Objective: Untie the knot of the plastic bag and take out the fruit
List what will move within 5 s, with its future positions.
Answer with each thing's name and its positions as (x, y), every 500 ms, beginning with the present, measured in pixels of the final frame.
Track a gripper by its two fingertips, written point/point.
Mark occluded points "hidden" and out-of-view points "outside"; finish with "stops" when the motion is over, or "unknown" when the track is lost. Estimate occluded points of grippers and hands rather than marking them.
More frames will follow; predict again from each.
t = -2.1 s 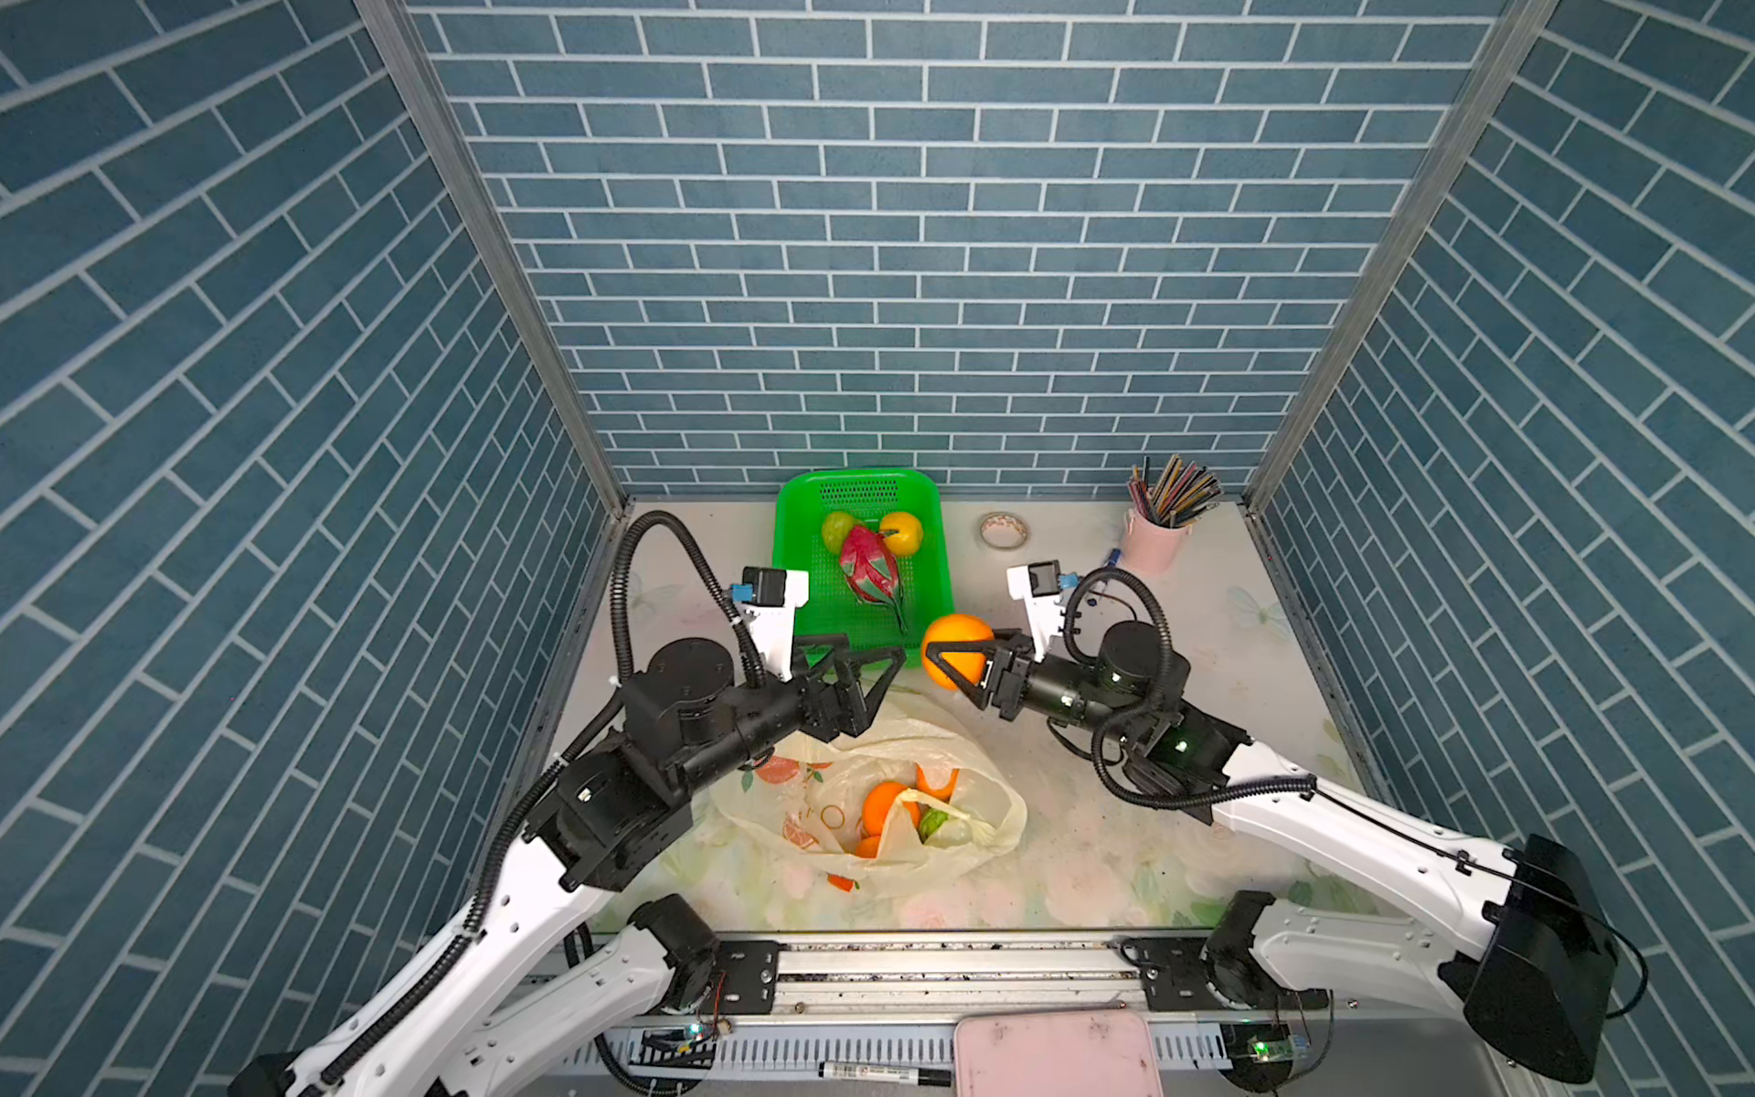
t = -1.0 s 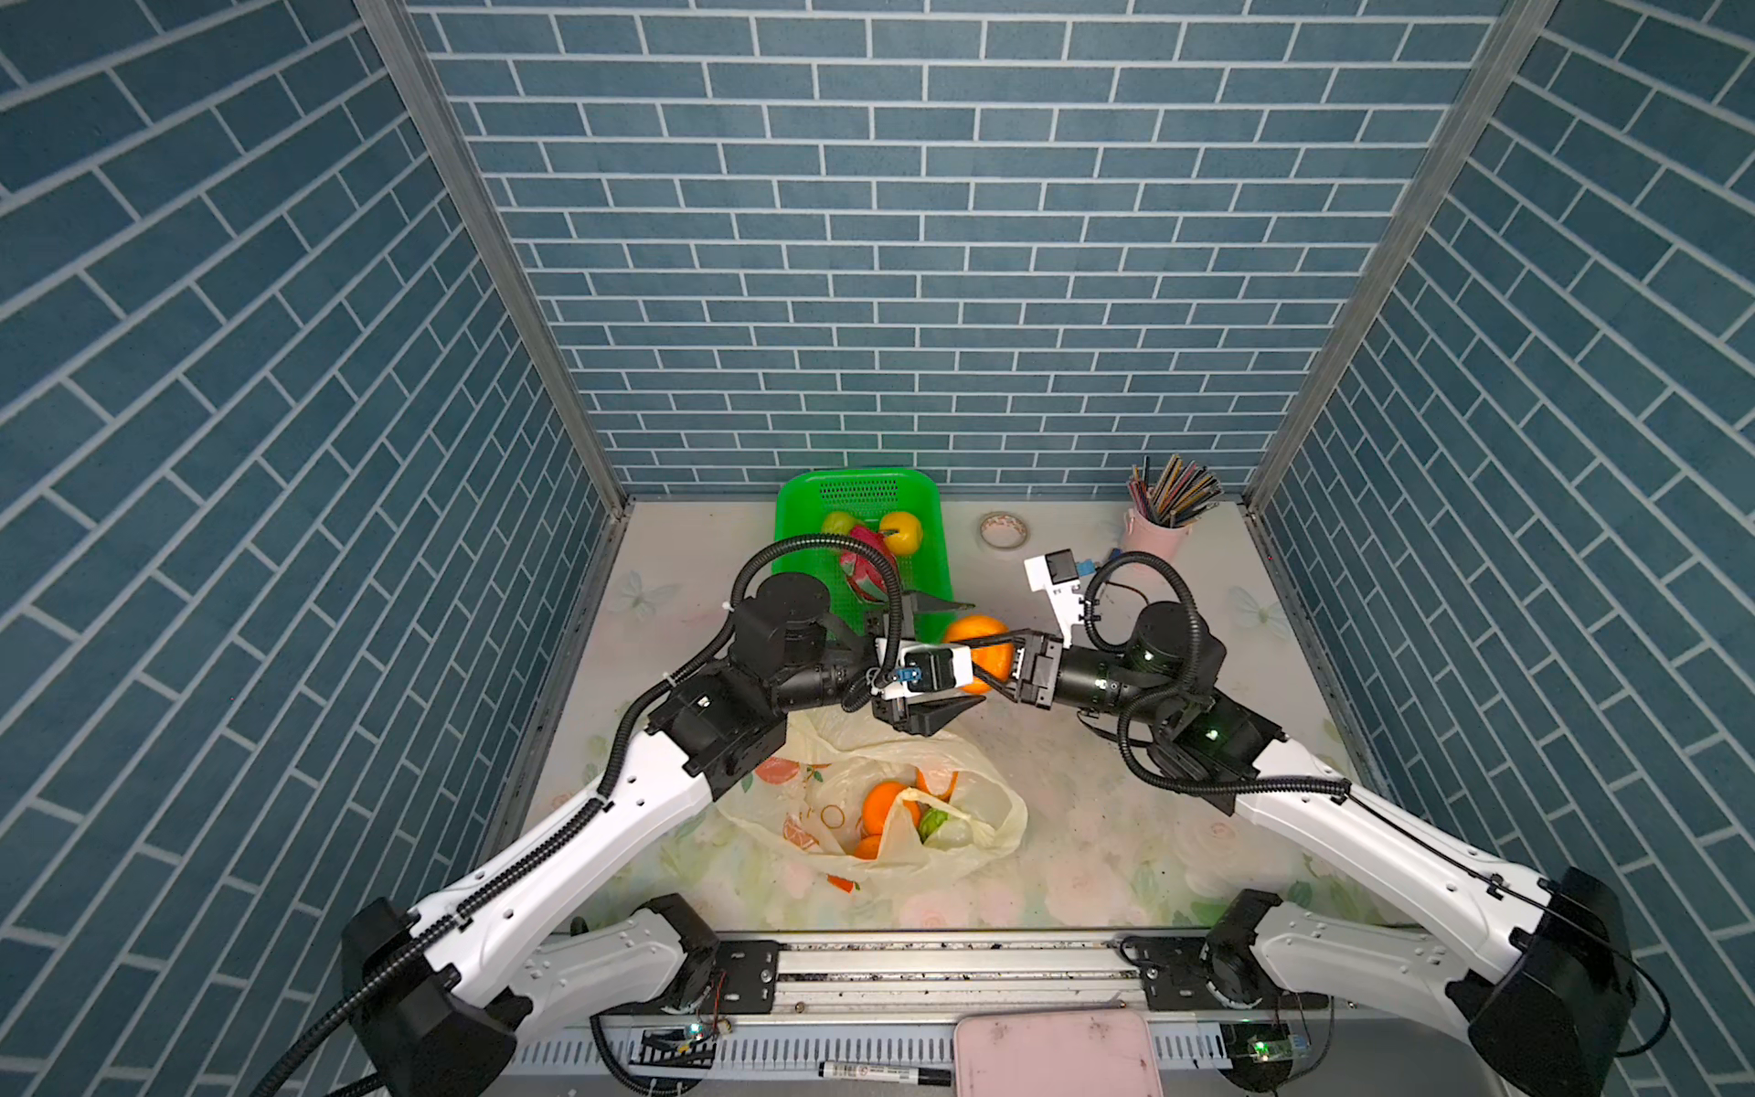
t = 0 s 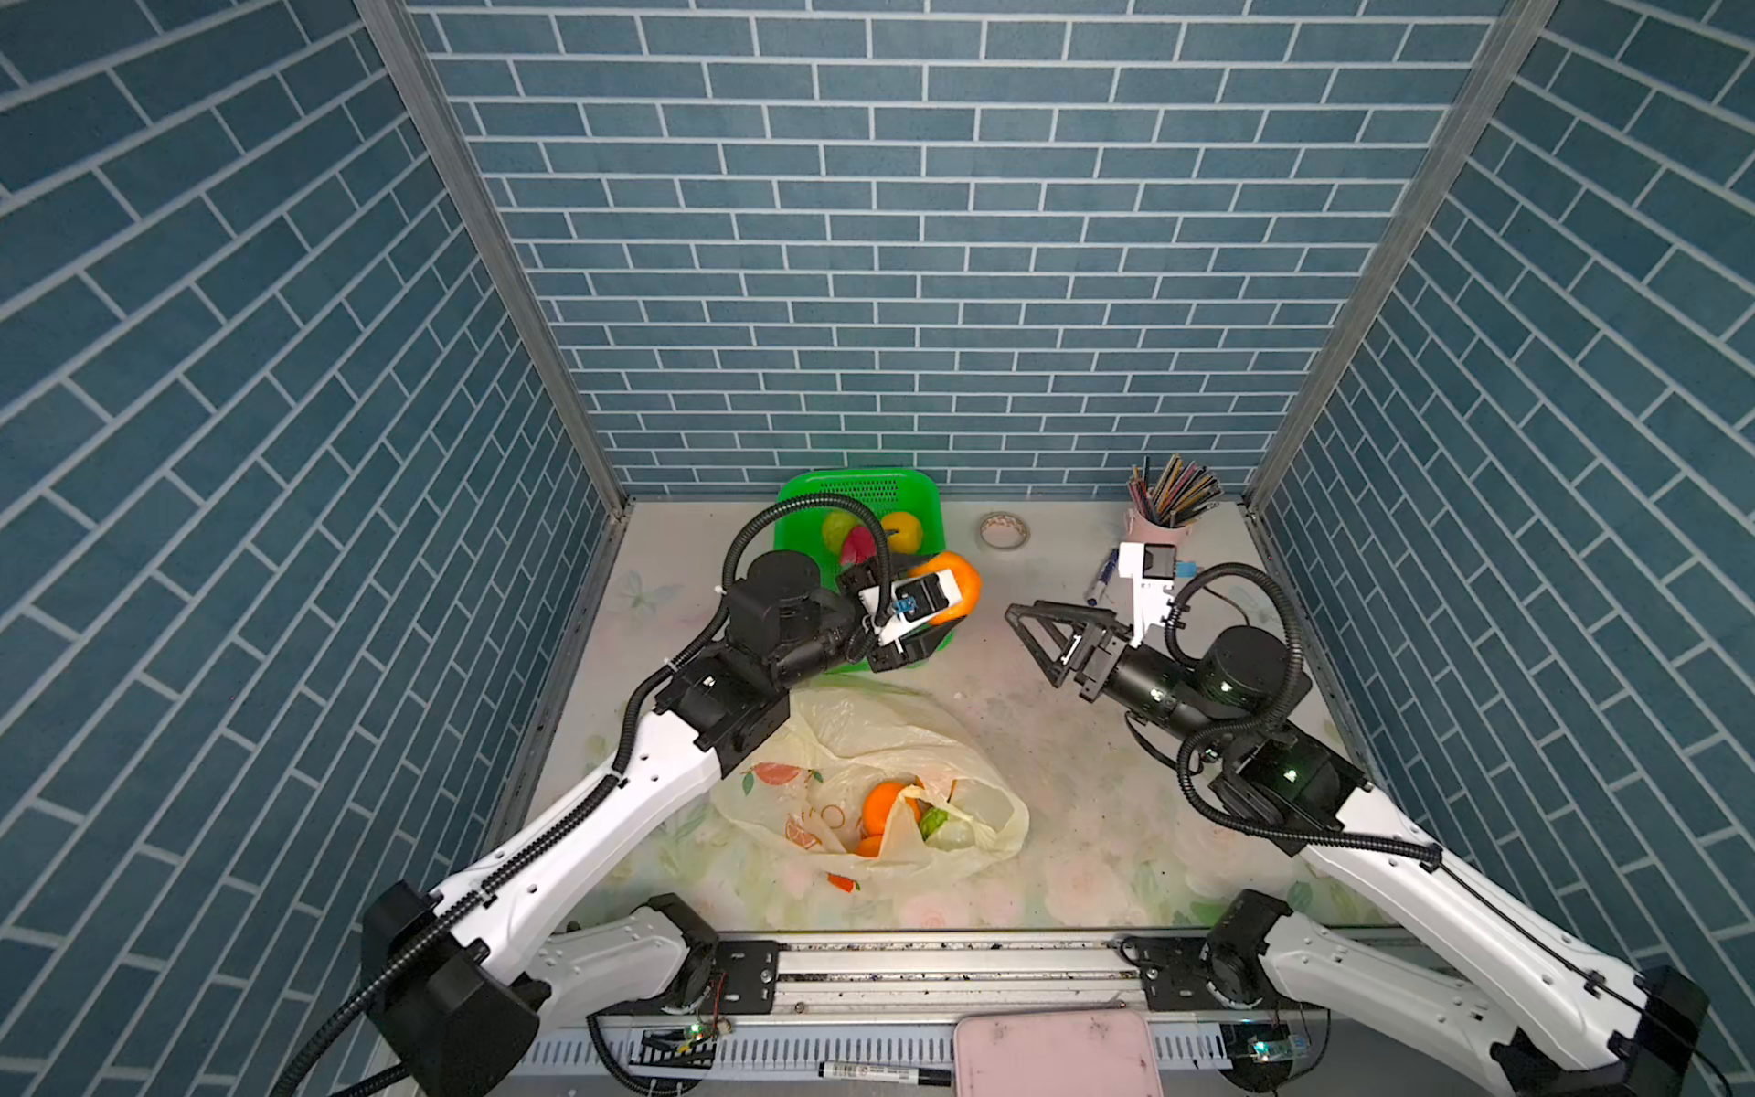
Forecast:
orange: (946, 587) (888, 527) hidden hidden (831, 590) hidden hidden (831, 587) stops
robot's left gripper: (935, 563)/(957, 615) (867, 505)/(904, 532) (797, 537)/(835, 541) (804, 578)/(840, 580) (812, 580)/(858, 581) (800, 538)/(851, 538) (836, 573)/(894, 582) (875, 721)/(927, 730) (839, 799)/(887, 799) (842, 840)/(886, 839) (841, 812)/(886, 810)
robot's right gripper: (1010, 608)/(1034, 605) (1008, 606)/(1052, 602) (995, 611)/(1045, 603) (994, 613)/(1044, 603) (998, 612)/(1046, 602) (1004, 620)/(1047, 609) (973, 684)/(1007, 669) (929, 796)/(953, 778) (924, 915)/(947, 892) (920, 889)/(945, 860) (902, 843)/(929, 813)

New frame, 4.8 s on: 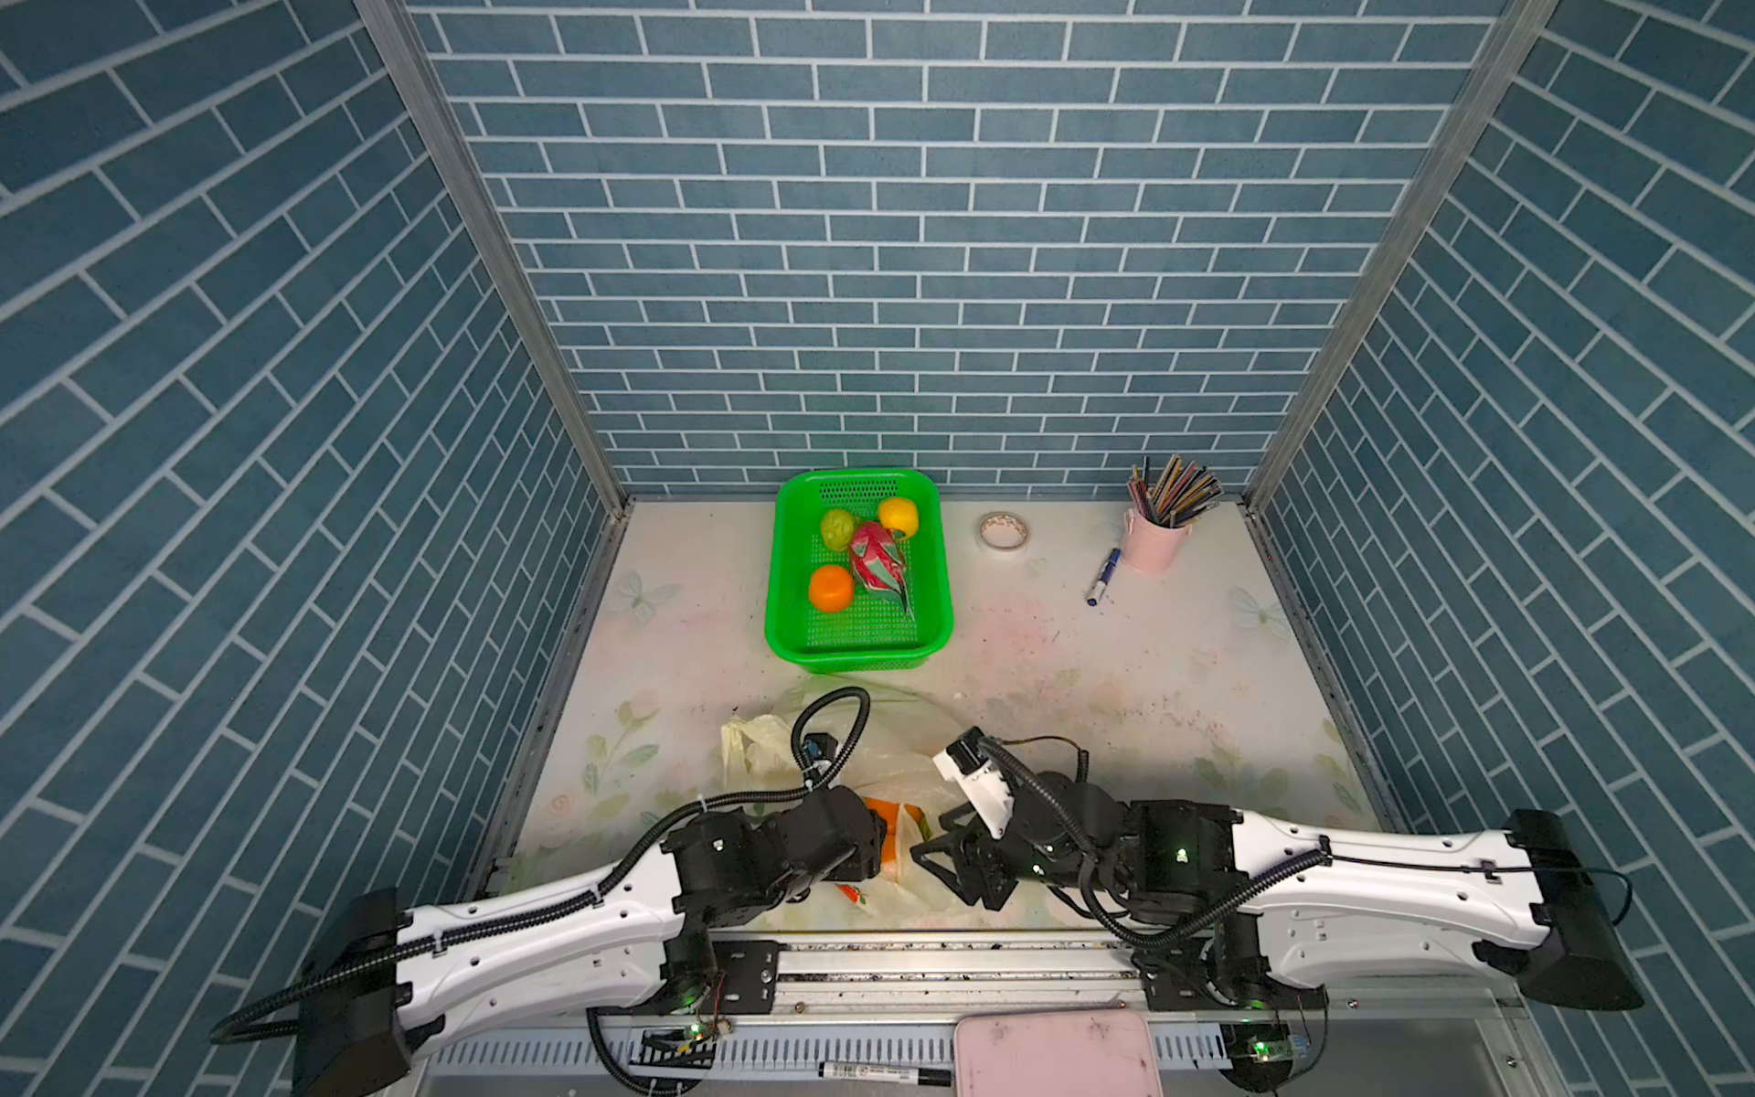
orange: (880, 825) (880, 820) (888, 809) (892, 811) hidden hidden hidden (905, 735) (901, 716) (910, 699) (928, 679)
robot's left gripper: (846, 829)/(891, 828) (832, 812)/(877, 807) (830, 828)/(874, 821) (850, 844)/(883, 843) (849, 842)/(877, 843) (833, 833)/(870, 834) (828, 822)/(869, 823) (828, 811)/(873, 815) (842, 786)/(885, 798) (860, 726)/(903, 756) (894, 665)/(947, 729)
robot's right gripper: (913, 854)/(940, 824) (883, 819)/(906, 797) (892, 819)/(917, 800) (891, 835)/(923, 804) (866, 824)/(912, 785) (870, 817)/(902, 792) (864, 782)/(896, 759) (878, 740)/(910, 727) (877, 695)/(903, 694) (891, 677)/(910, 677) (909, 651)/(925, 650)

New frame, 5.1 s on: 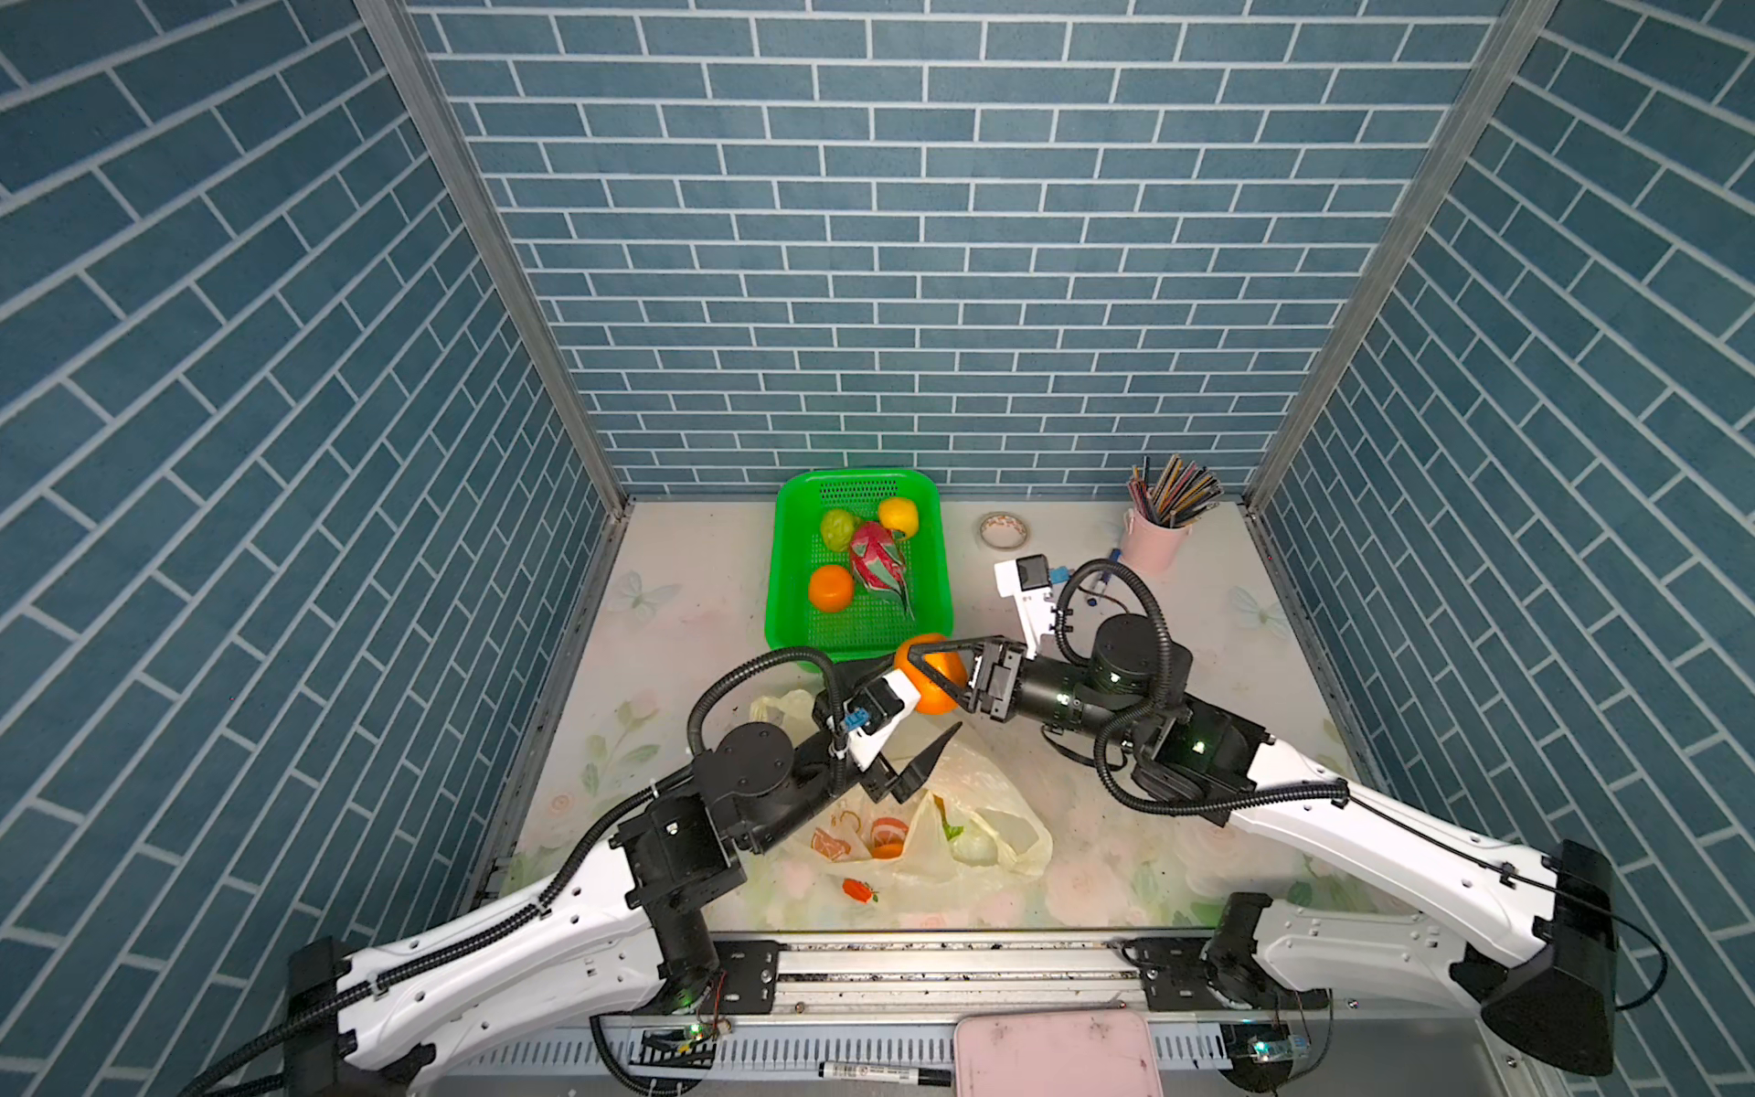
orange: (932, 675) (949, 650) (949, 664) (941, 670) (907, 621) (882, 564) (875, 543) hidden hidden (869, 631) hidden
robot's left gripper: (903, 660)/(954, 726) (922, 627)/(966, 697) (920, 618)/(959, 692) (938, 629)/(962, 696) (903, 589)/(934, 639) (863, 537)/(900, 571) (853, 541)/(889, 557) (860, 582)/(893, 589) (861, 625)/(892, 630) (853, 615)/(899, 621) (852, 572)/(904, 586)
robot's right gripper: (912, 650)/(927, 650) (930, 631)/(945, 631) (928, 645)/(944, 644) (917, 651)/(931, 650) (932, 652)/(958, 648) (987, 632)/(1021, 628) (976, 647)/(1019, 643) (975, 653)/(1020, 648) (984, 655)/(1028, 650) (990, 660)/(1034, 656) (990, 668)/(1032, 664)

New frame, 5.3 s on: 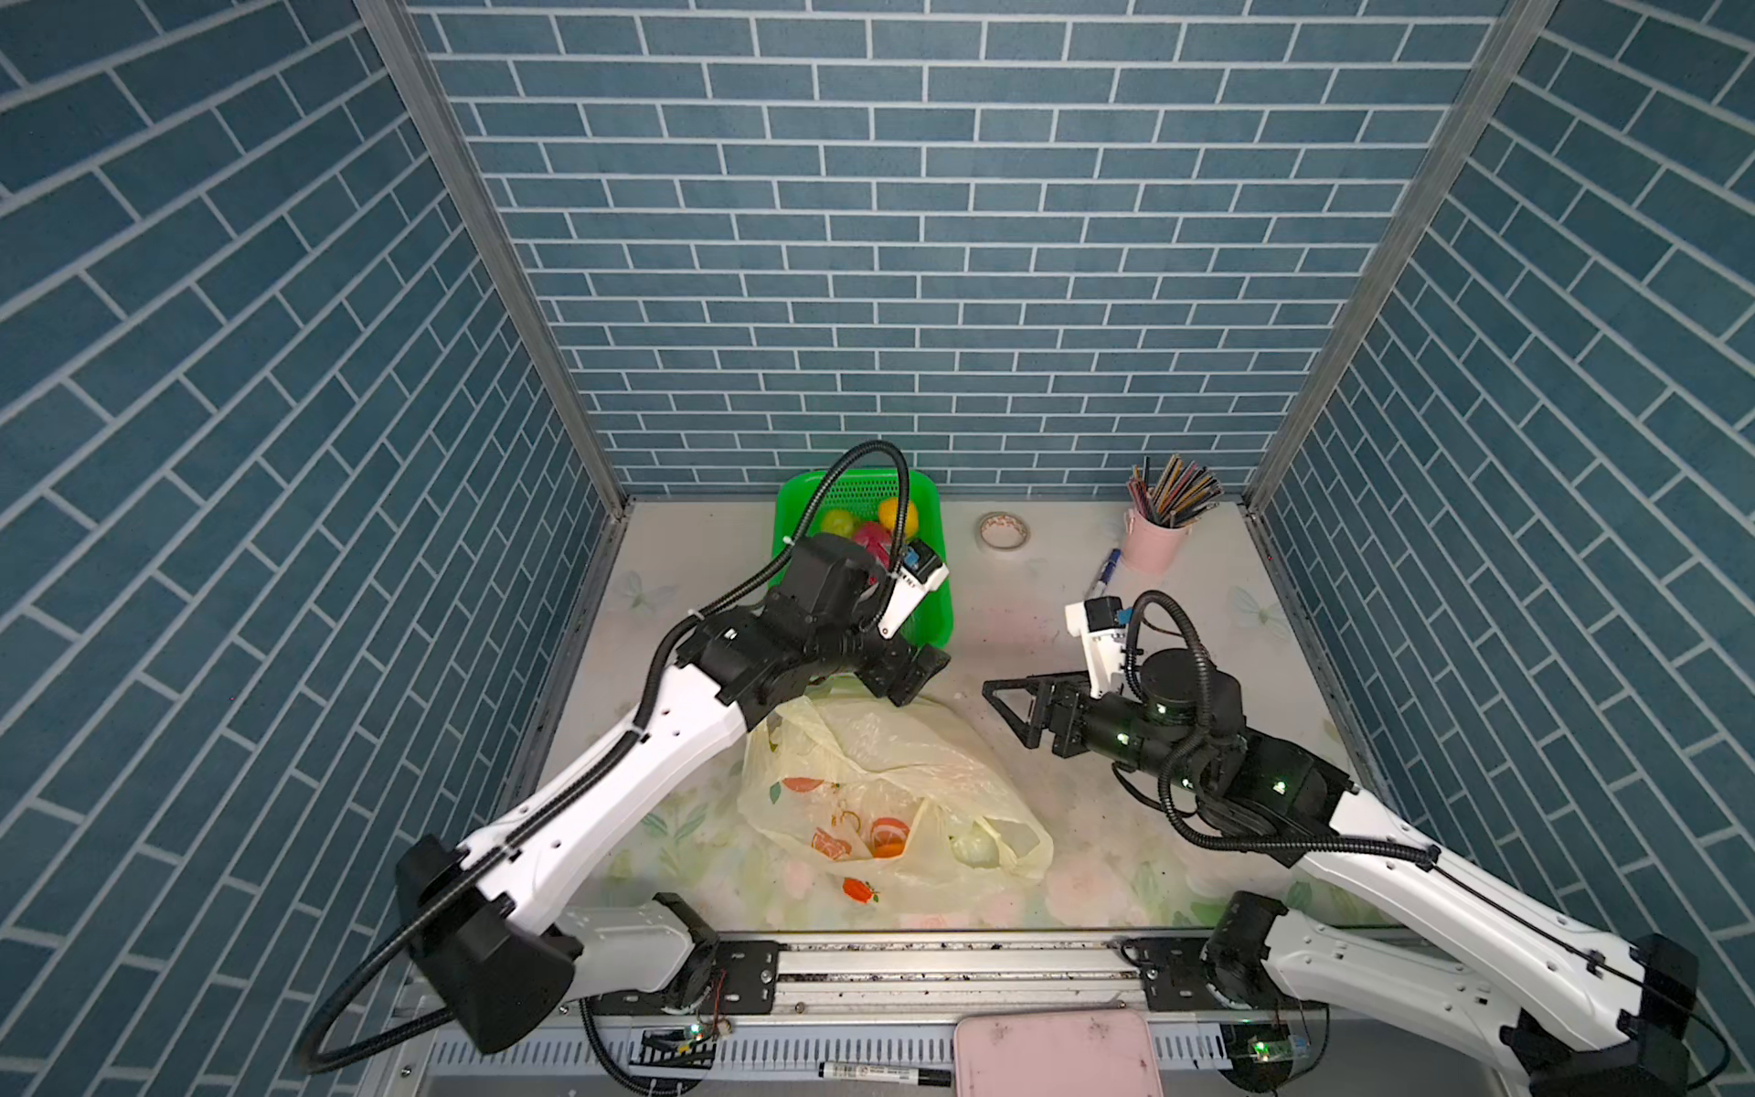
orange: hidden hidden hidden (953, 779) (939, 771) (911, 751) (913, 757) (913, 757) (913, 757) hidden hidden
bright green fruit: (957, 828) (957, 828) (955, 829) (949, 831) hidden (948, 794) (952, 790) hidden hidden hidden hidden
robot's left gripper: (898, 612)/(944, 657) (901, 718)/(918, 792) (883, 722)/(892, 762) (905, 658)/(908, 663) (891, 631)/(895, 634) (866, 650)/(871, 652) (851, 671)/(872, 681) (846, 680)/(868, 689) stops
robot's right gripper: (986, 685)/(1025, 682) (987, 696)/(1026, 694) (987, 701)/(1024, 698) (955, 769)/(980, 751) (898, 840)/(920, 818) (1005, 883)/(1028, 863) (964, 837)/(1000, 808) (891, 810)/(931, 777) (882, 786)/(933, 756) (879, 764)/(934, 736) (891, 751)/(931, 734)

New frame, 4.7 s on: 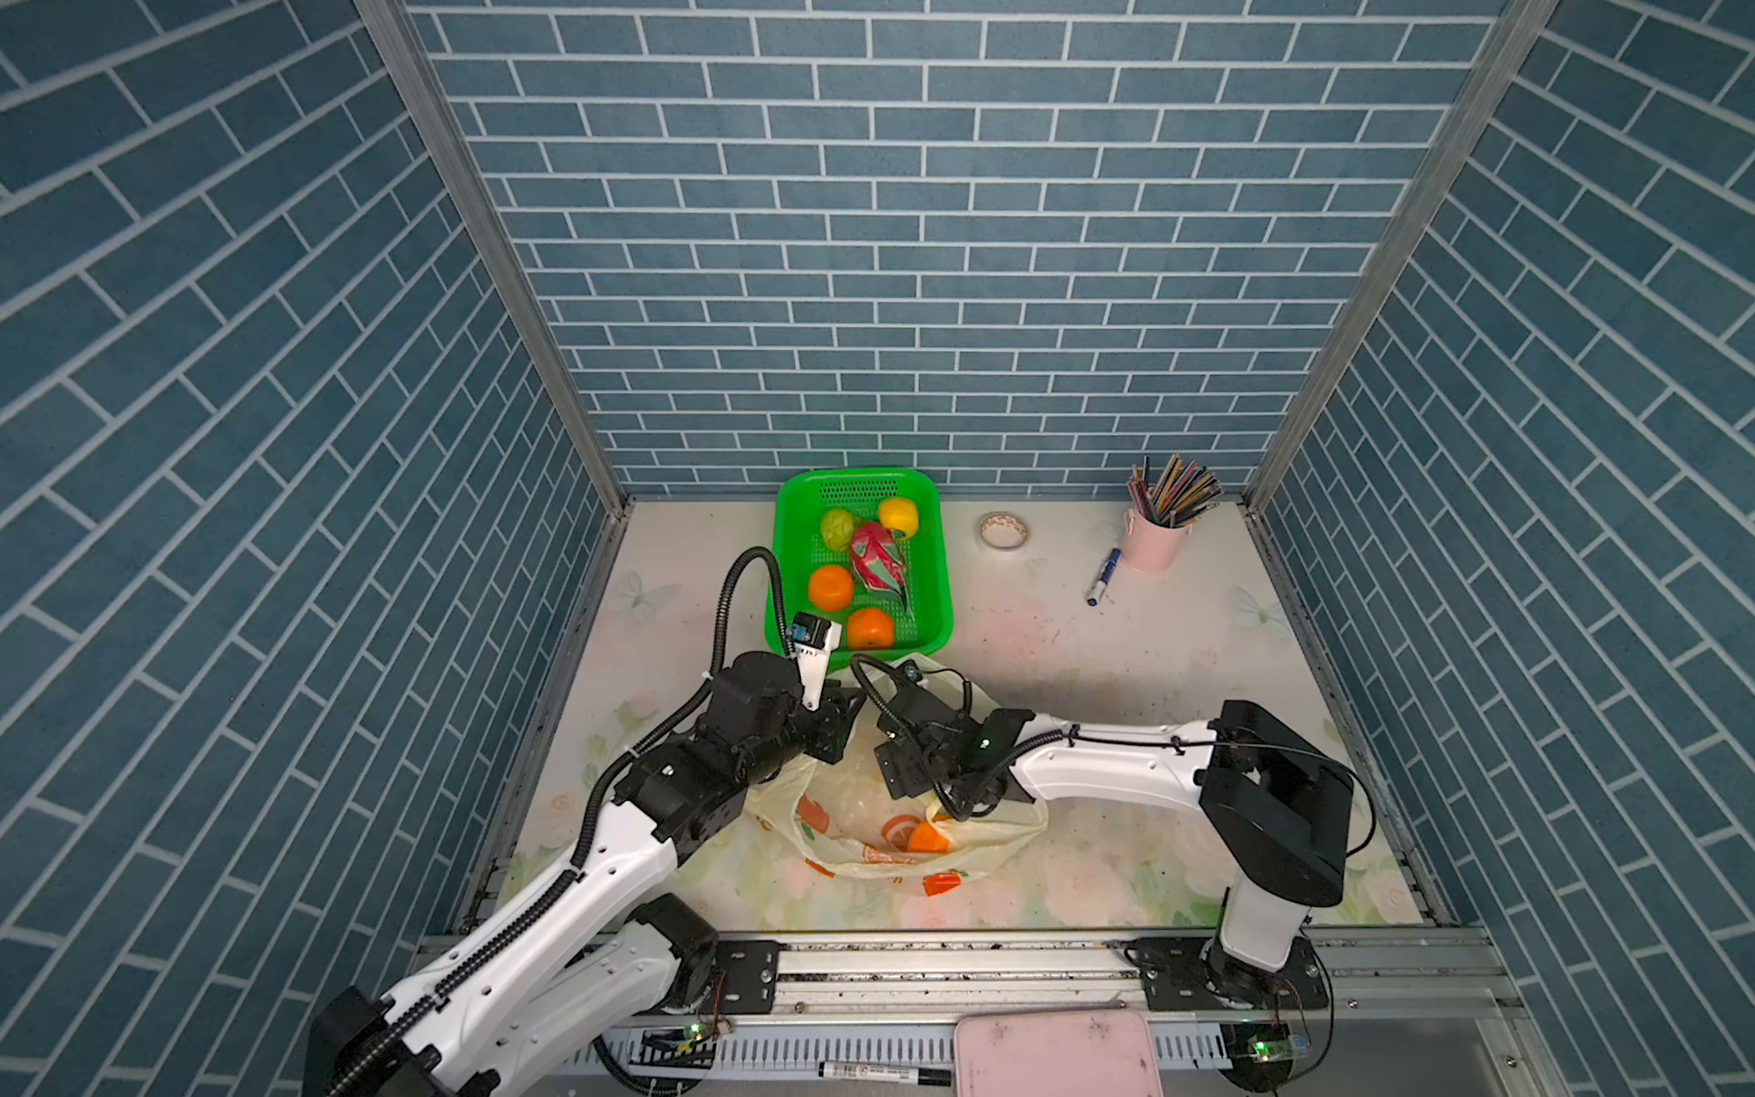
orange: hidden hidden (905, 754) (906, 741) (934, 685) (944, 667) (954, 650) (954, 650) (916, 606) (863, 559) (820, 521)
robot's left gripper: (845, 685)/(867, 693) (844, 685)/(866, 693) (843, 687)/(865, 693) (842, 689)/(864, 695) (830, 666)/(869, 681) (863, 615)/(911, 675) (939, 617)/(975, 693) (956, 624)/(979, 675) (905, 581)/(938, 623) (838, 524)/(878, 544) (800, 509)/(838, 514)
robot's right gripper: (885, 759)/(940, 734) (895, 754)/(934, 738) (891, 760)/(925, 742) (893, 752)/(923, 730) (945, 674)/(971, 663) (962, 644)/(984, 641) (953, 649)/(974, 647) (954, 649)/(974, 648) (969, 637)/(1006, 636) (952, 631)/(1001, 626) (956, 589)/(1006, 591)

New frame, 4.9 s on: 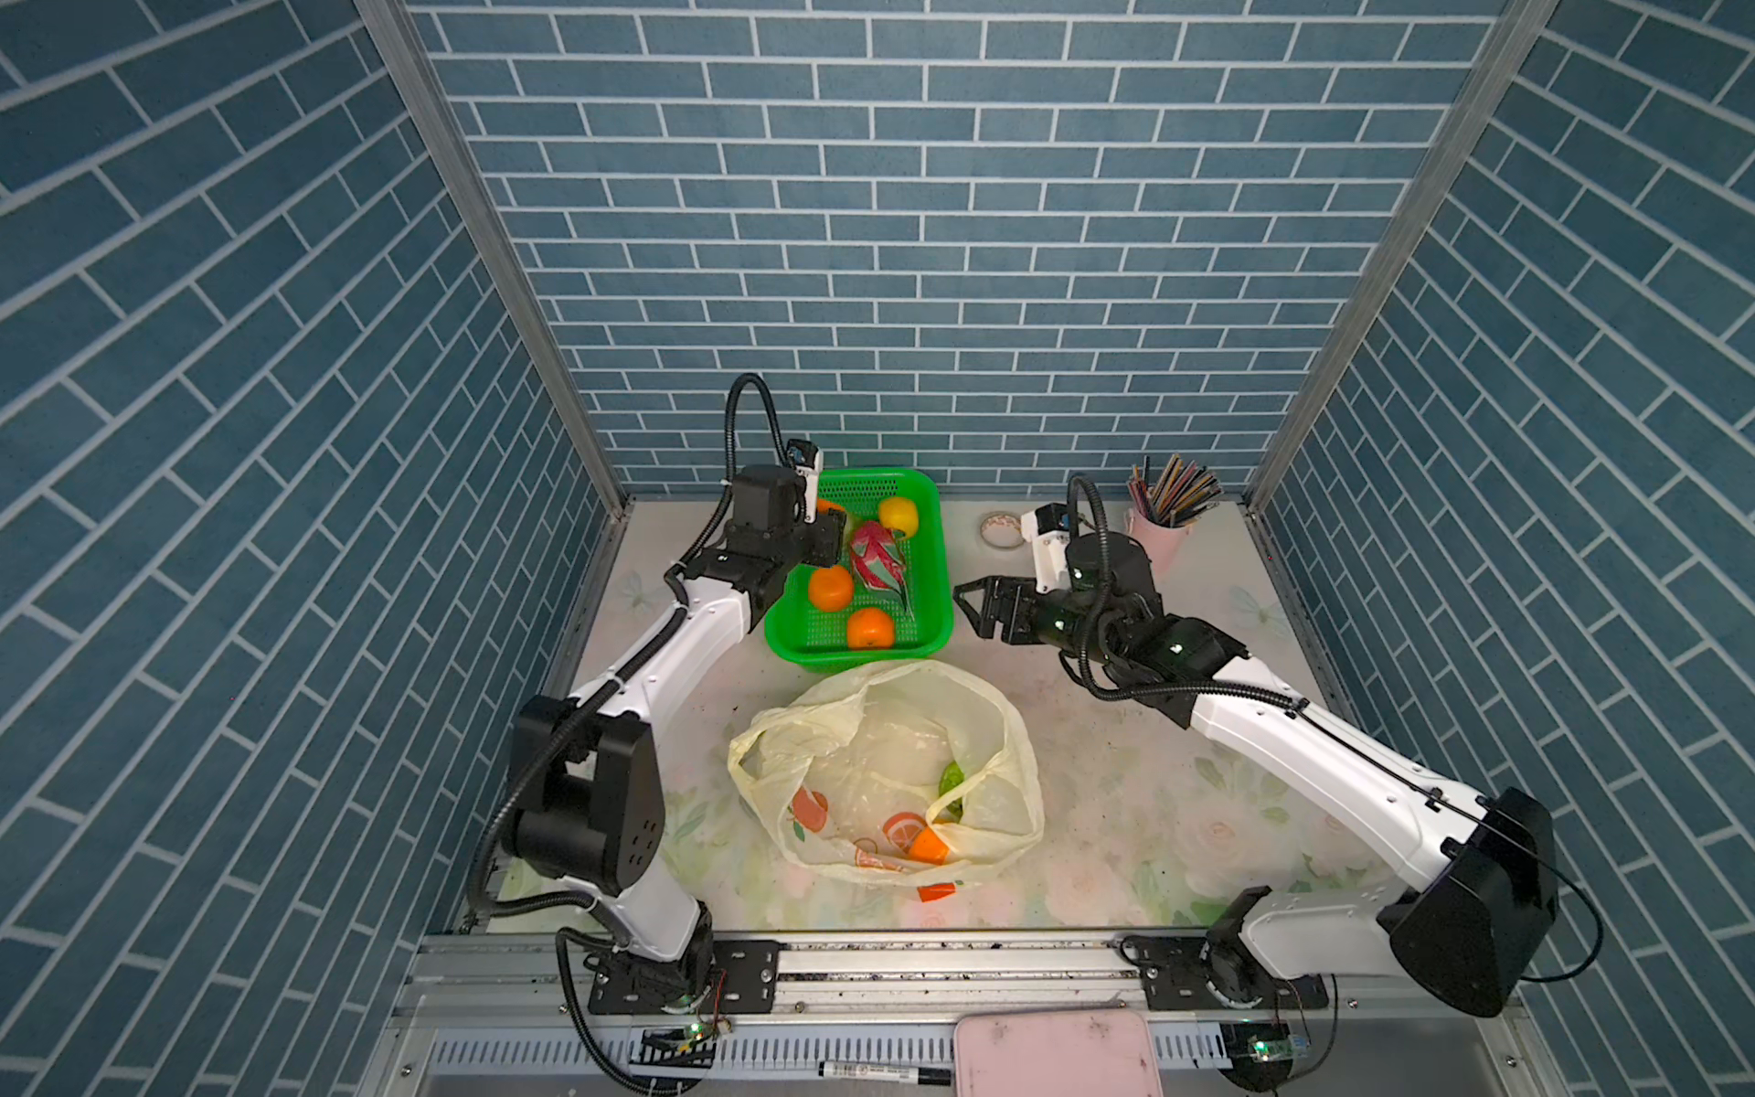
robot's left gripper: (802, 508)/(841, 515) (806, 524)/(841, 528) (807, 537)/(844, 542) (791, 519)/(839, 524) (773, 521)/(828, 521) (849, 586)/(902, 605) (904, 728)/(943, 747) (924, 787)/(963, 815) (935, 833)/(972, 873) stops
robot's right gripper: (955, 593)/(1005, 594) (965, 588)/(1014, 591) (974, 596)/(1022, 598) (991, 601)/(1037, 602) (1002, 625)/(1042, 623) (955, 699)/(991, 687) (942, 790)/(976, 777) (991, 842)/(1030, 827) (1003, 834)/(1049, 815) (962, 772)/(994, 760) (943, 782)/(978, 772)

